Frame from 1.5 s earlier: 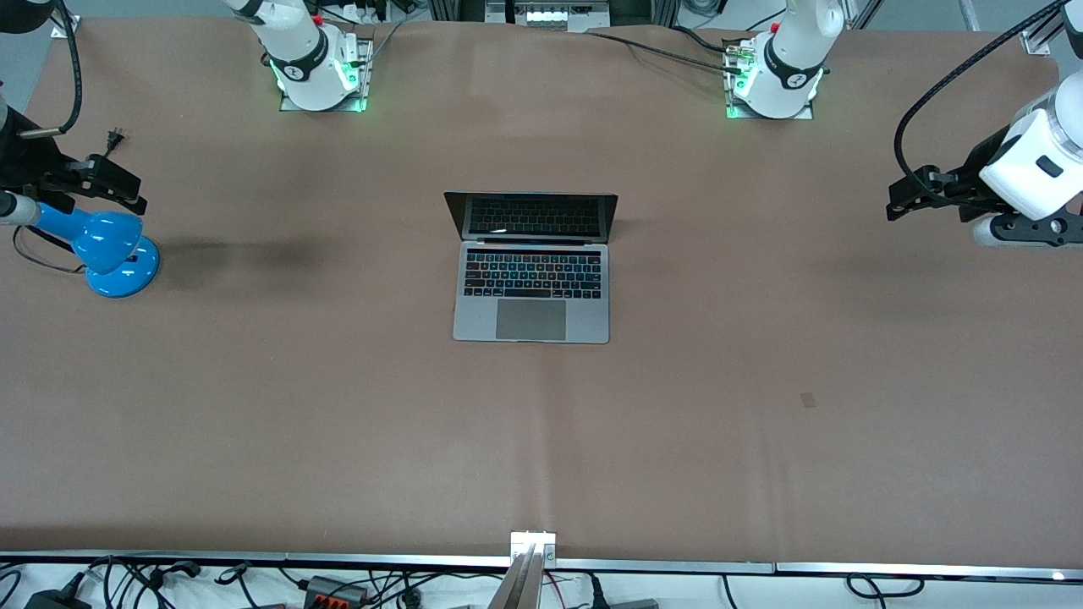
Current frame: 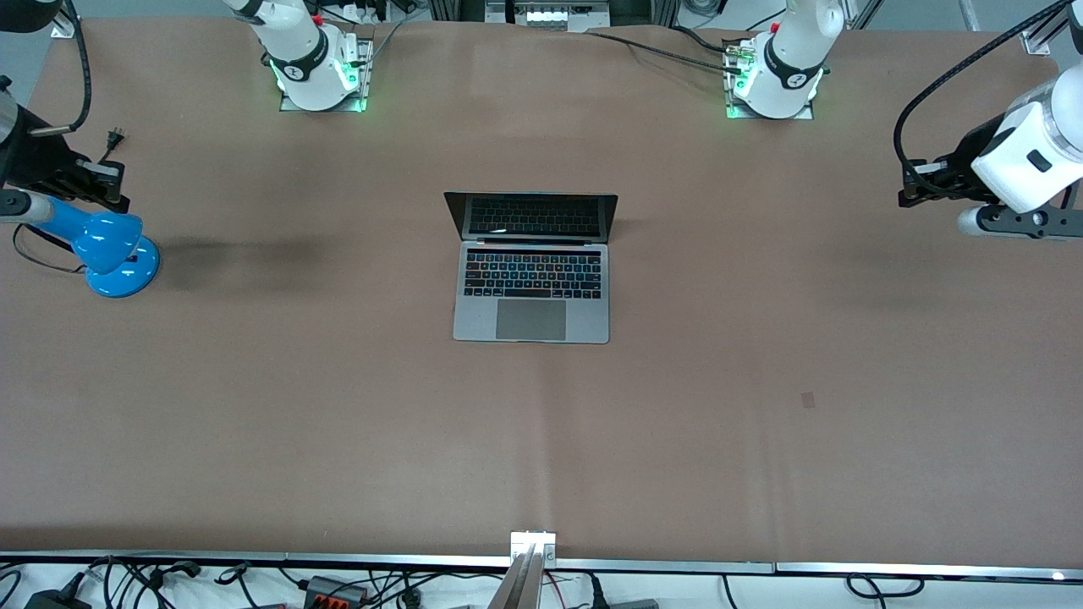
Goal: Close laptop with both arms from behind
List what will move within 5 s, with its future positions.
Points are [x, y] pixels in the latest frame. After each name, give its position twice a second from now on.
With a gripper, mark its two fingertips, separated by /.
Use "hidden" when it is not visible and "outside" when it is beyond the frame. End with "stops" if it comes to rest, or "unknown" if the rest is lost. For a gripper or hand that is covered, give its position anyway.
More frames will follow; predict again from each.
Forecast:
silver laptop: [531, 267] [531, 267] [531, 267] [531, 267] [531, 267] [531, 269] [531, 280] [531, 291] stops
robot's left gripper: [898, 201]/[905, 201] [842, 198]/[843, 199] [723, 198]/[723, 198] [650, 161]/[651, 161] [613, 171]/[613, 171] [605, 199]/[605, 199] [597, 221]/[598, 222] [600, 244]/[600, 244] [606, 265]/[606, 265] [602, 274]/[602, 274] [596, 278]/[597, 278]
robot's right gripper: [125, 208]/[126, 208] [191, 200]/[191, 200] [315, 193]/[315, 193] [406, 171]/[406, 171] [453, 169]/[453, 169] [467, 183]/[467, 183] [478, 206]/[479, 206] [481, 236]/[482, 236] [481, 267]/[481, 267] [478, 287]/[479, 287] [480, 294]/[481, 294]

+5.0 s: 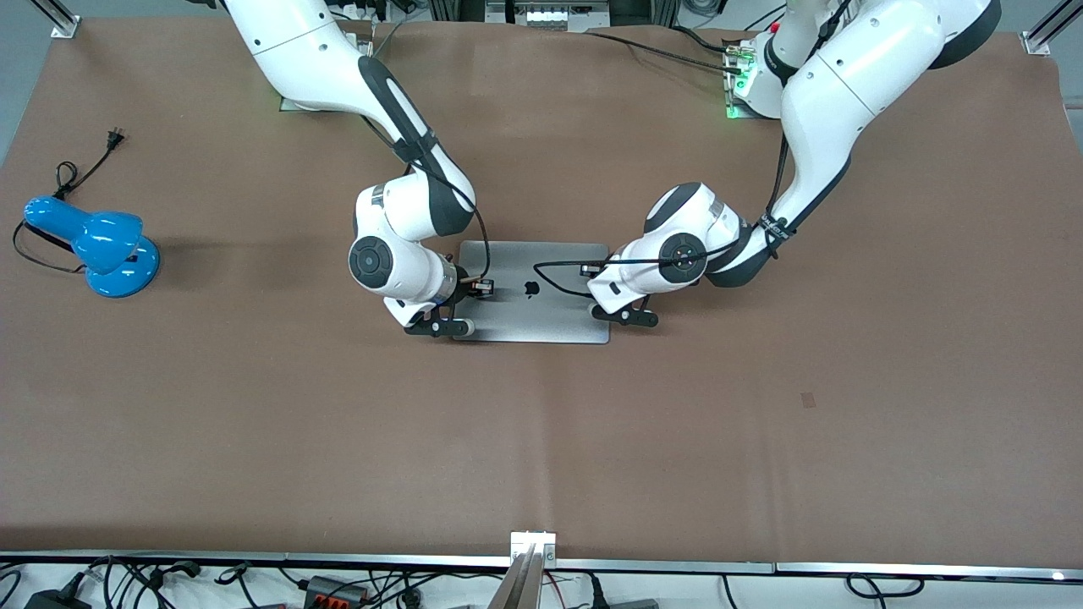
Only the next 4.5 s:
robot's left gripper: [596, 278]/[597, 278] [599, 282]/[599, 282] [610, 292]/[611, 292] [658, 276]/[662, 276] [760, 257]/[764, 258] [865, 210]/[869, 210] [864, 211]/[899, 211] [857, 212]/[923, 209] [871, 217]/[937, 213] [876, 219]/[942, 218]
robot's right gripper: [480, 294]/[481, 294] [481, 296]/[481, 296] [467, 309]/[468, 309] [402, 306]/[403, 306] [329, 298]/[344, 297] [244, 312]/[301, 311] [133, 316]/[195, 319] [73, 303]/[138, 305] [59, 270]/[126, 272] [83, 223]/[148, 225]

